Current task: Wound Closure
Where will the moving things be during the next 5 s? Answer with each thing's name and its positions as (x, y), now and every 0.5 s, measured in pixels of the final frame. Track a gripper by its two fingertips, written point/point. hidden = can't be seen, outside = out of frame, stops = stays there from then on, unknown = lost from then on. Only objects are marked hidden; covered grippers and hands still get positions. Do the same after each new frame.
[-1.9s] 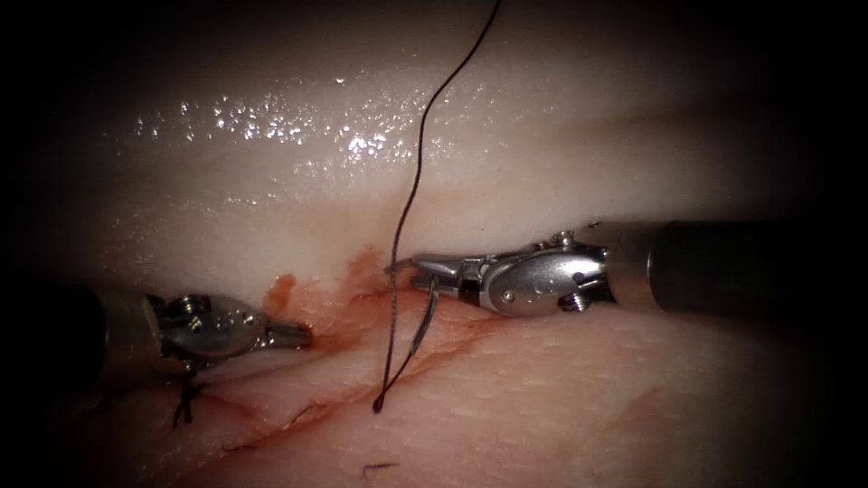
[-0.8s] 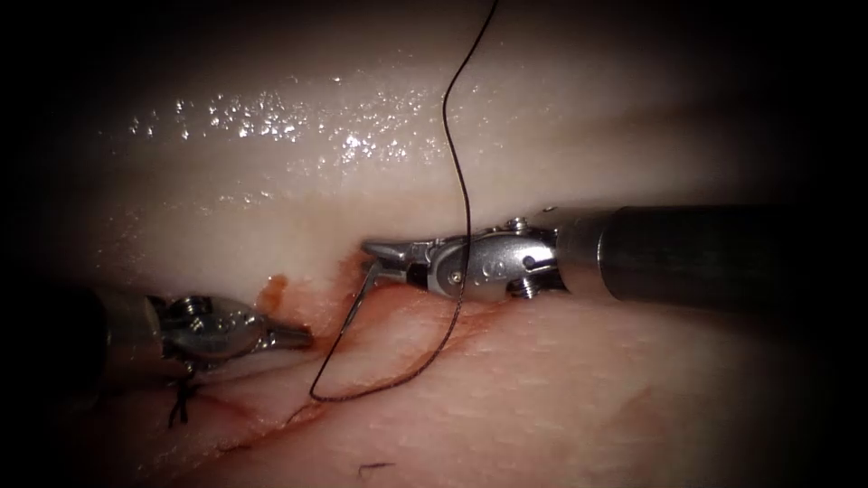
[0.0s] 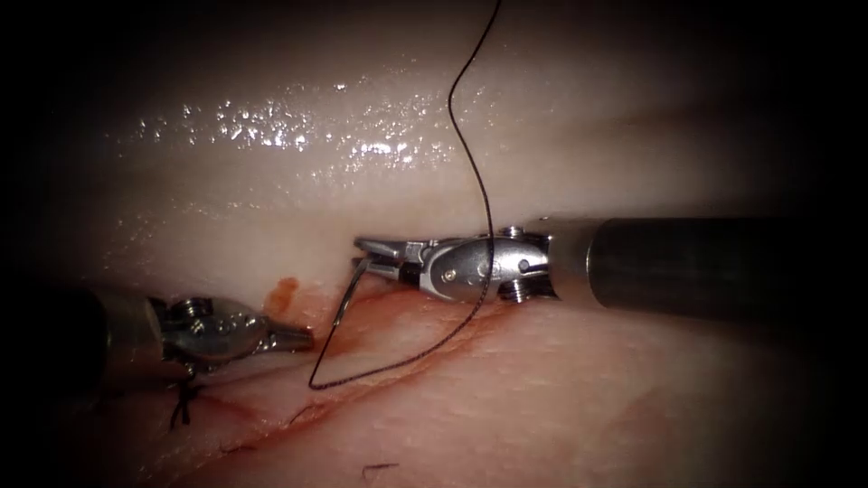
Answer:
curved metal suture needle: (353, 281) (362, 274) (364, 275) (359, 291) (364, 294) (369, 286) (376, 253) (382, 228) (386, 216) (391, 203) (393, 201)
black suture thread: (472, 247) (483, 240) (488, 241) (486, 249) (487, 249) (498, 236) (519, 183) (527, 141) (514, 112) (502, 84) (495, 50)
left gripper: (312, 332)/(312, 344) (311, 333)/(311, 344) (311, 335)/(311, 346) (309, 335)/(309, 346) (309, 335)/(309, 346) (313, 333)/(313, 346) (317, 333)/(318, 345) (331, 334)/(332, 344) (361, 335)/(362, 344) (392, 336)/(392, 344) (389, 339)/(388, 347)
right gripper: (354, 241)/(354, 263) (359, 236)/(357, 258) (359, 240)/(355, 260) (353, 258)/(351, 279) (357, 264)/(357, 286) (364, 258)/(365, 279) (365, 230)/(365, 250) (367, 208)/(365, 225) (369, 192)/(366, 208) (370, 176)/(368, 191) (373, 174)/(372, 184)

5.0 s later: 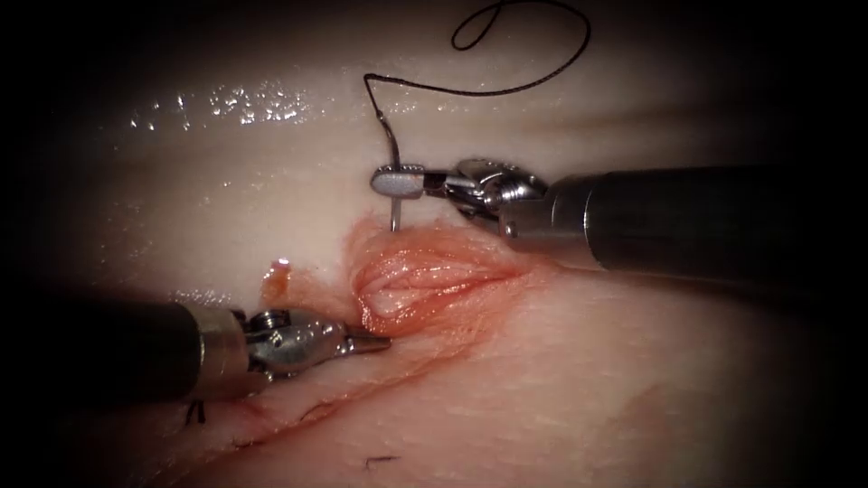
curved metal suture needle: (393, 201) (392, 199) (384, 214) (375, 231) (374, 239) (382, 236) (382, 235) (382, 235) (384, 235) (383, 224) (382, 224)
black suture thread: (495, 50) (484, 38) (454, 38) (473, 51) (492, 80) (509, 114) (510, 116) (511, 117) (510, 118) (508, 92) (498, 68)
right gripper: (373, 174)/(372, 184) (370, 172)/(369, 179) (361, 190)/(359, 197) (352, 204)/(350, 210) (352, 201)/(351, 218) (381, 159)/(378, 201) (387, 144)/(394, 207) (361, 152)/(372, 221) (334, 149)/(344, 219) (337, 152)/(340, 185) (344, 158)/(343, 178)

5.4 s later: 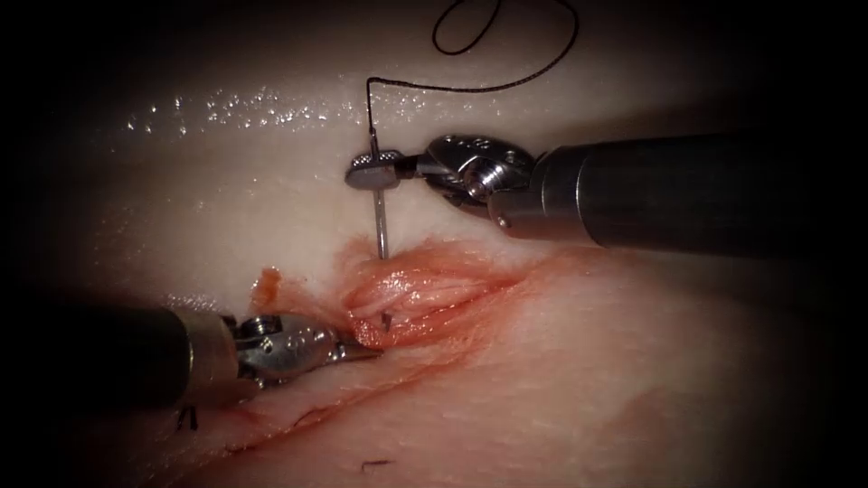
curved metal suture needle: (381, 228) (384, 273) (394, 276) (398, 267) (400, 260) (397, 277) (394, 308) (403, 288) (405, 275) stops
black suture thread: (488, 52) (444, 62) (450, 70) (463, 67) (471, 61) (479, 65) (495, 80) (467, 75) (461, 69) stops
left gripper: (380, 348)/(380, 357) (374, 353)/(374, 362) (376, 339)/(377, 351) (376, 333)/(378, 346) (376, 331)/(377, 344) (377, 335)/(377, 347) (377, 343)/(376, 352) (381, 344)/(382, 358) (403, 329)/(408, 362) (426, 293)/(437, 357) (441, 291)/(448, 322)
right gripper: (350, 163)/(346, 179) (337, 222)/(332, 234) (344, 219)/(328, 253) (355, 184)/(350, 233) (366, 158)/(371, 207) (376, 192)/(376, 211) (391, 225)/(391, 251) (423, 197)/(423, 241) (464, 178)/(461, 220) (472, 189)/(469, 235) (507, 171)/(504, 190)

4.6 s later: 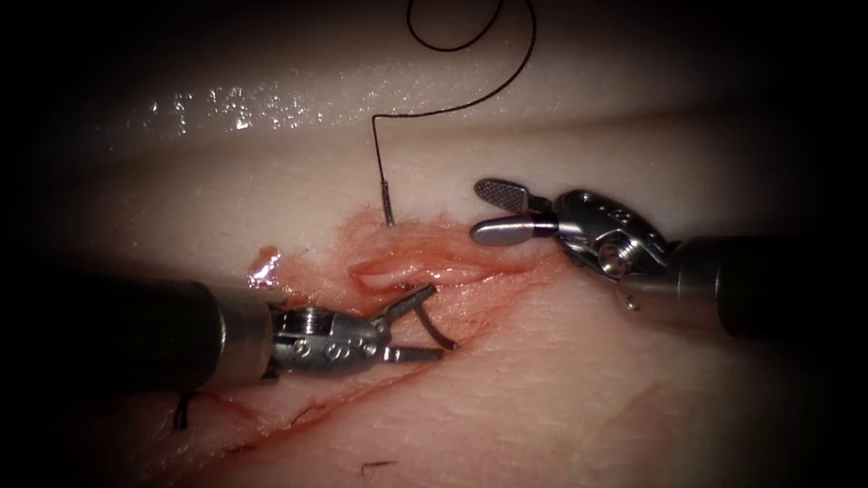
curved metal suture needle: (406, 274) (397, 274) (414, 328) (407, 337) (414, 309) (441, 228) (423, 270) (431, 275) (423, 283) (428, 280) (446, 262)
black suture thread: (460, 68) (458, 72) (453, 91) (395, 88) (376, 101) (414, 137) (411, 140) (414, 141) (406, 138) (409, 136) (425, 131)
left gripper: (433, 289)/(443, 355) (443, 291)/(449, 313) (449, 336)/(456, 359) (439, 354)/(444, 381) (445, 339)/(448, 369) (475, 274)/(475, 305) (446, 324)/(445, 350) (452, 336)/(450, 361) (435, 307)/(438, 381) (413, 310)/(416, 377) (394, 311)/(393, 324)
right gripper: (475, 187)/(472, 233) (515, 167)/(513, 179) (506, 194)/(503, 205) (476, 247)/(474, 269) (469, 260)/(465, 292) (495, 213)/(488, 252) (460, 209)/(460, 240) (418, 221)/(418, 249) (402, 227)/(402, 244) (406, 218)/(404, 229) (431, 189)/(428, 203)

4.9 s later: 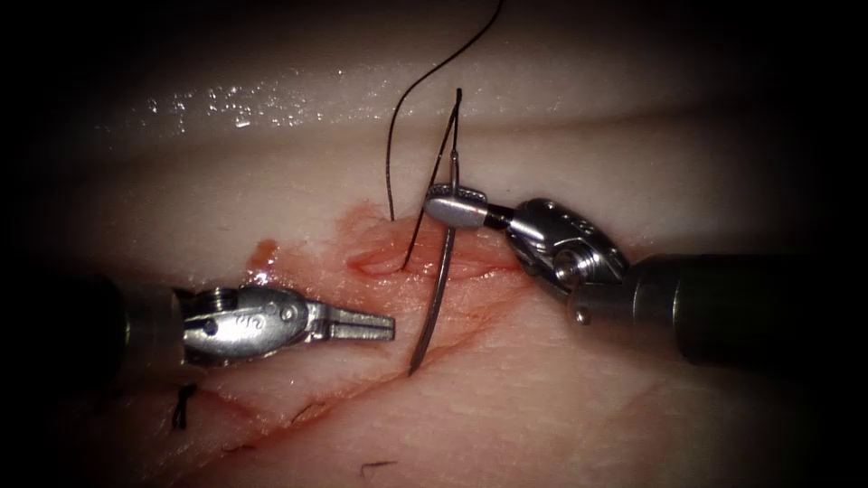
curved metal suture needle: (445, 263) (449, 258) (439, 258) (445, 225) (440, 223) (435, 220) (432, 228) (430, 238) stops
black suture thread: (423, 131) (434, 129) (427, 130) (411, 145) (407, 151) (402, 157) (399, 162) (395, 166) (398, 163) (403, 158) (405, 151)
left gripper: (395, 321)/(393, 335) (392, 270)/(392, 279) (397, 248)/(396, 256) (388, 277)/(387, 286) (390, 271)/(387, 298) (393, 265)/(388, 309) (391, 265)/(386, 312) (387, 267)/(383, 312) (377, 280)/(377, 317) (365, 296)/(369, 324) (360, 312)/(366, 334)
right gripper: (429, 191)/(426, 205) (441, 179)/(437, 195) (431, 182)/(425, 199) (439, 144)/(431, 165) (436, 144)/(427, 164) (432, 144)/(423, 163) (427, 152)/(418, 172) (423, 163)/(413, 183) (422, 169)/(413, 190) stops

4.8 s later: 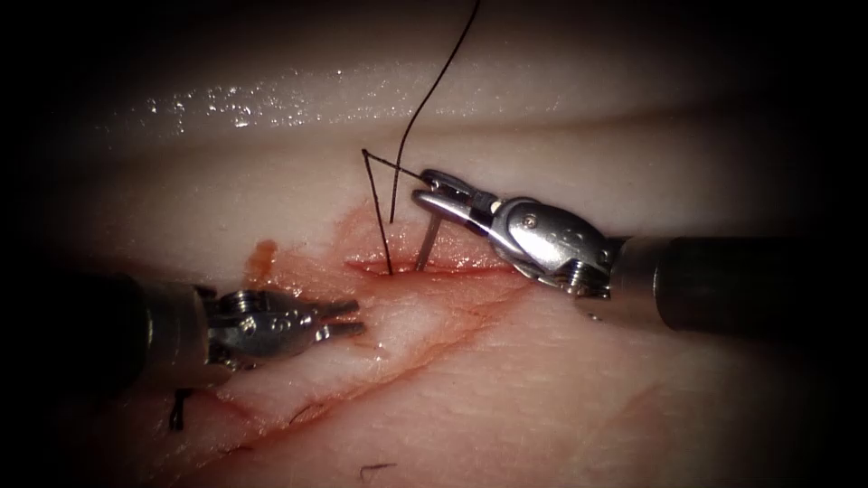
curved metal suture needle: (430, 237) (420, 234) (411, 230) (409, 235) (399, 240) (389, 246) (379, 254) (378, 270) (375, 281) (363, 296) (359, 306)
black suture thread: (406, 155) (403, 146) (401, 137) (400, 135) (393, 139) (383, 145) (375, 151) (374, 161) (370, 167) (358, 180) (353, 190)
left gripper: (358, 305)/(365, 328) (363, 323)/(368, 344) (368, 340)/(372, 359) (358, 349)/(361, 366) (357, 356)/(360, 371) (357, 361)/(360, 375) (356, 368)/(360, 380) (354, 377)/(356, 388) (346, 384)/(348, 395) (338, 392)/(341, 404) (335, 397)/(338, 409)
right gripper: (423, 175)/(414, 198) (416, 162)/(408, 182) (408, 149)/(401, 167) (403, 155)/(397, 170) (388, 166)/(383, 180) (371, 179)/(367, 190) (357, 195)/(353, 204) (354, 216)/(351, 222) (350, 224)/(347, 230) (334, 236)/(331, 243) (328, 247)/(325, 253)

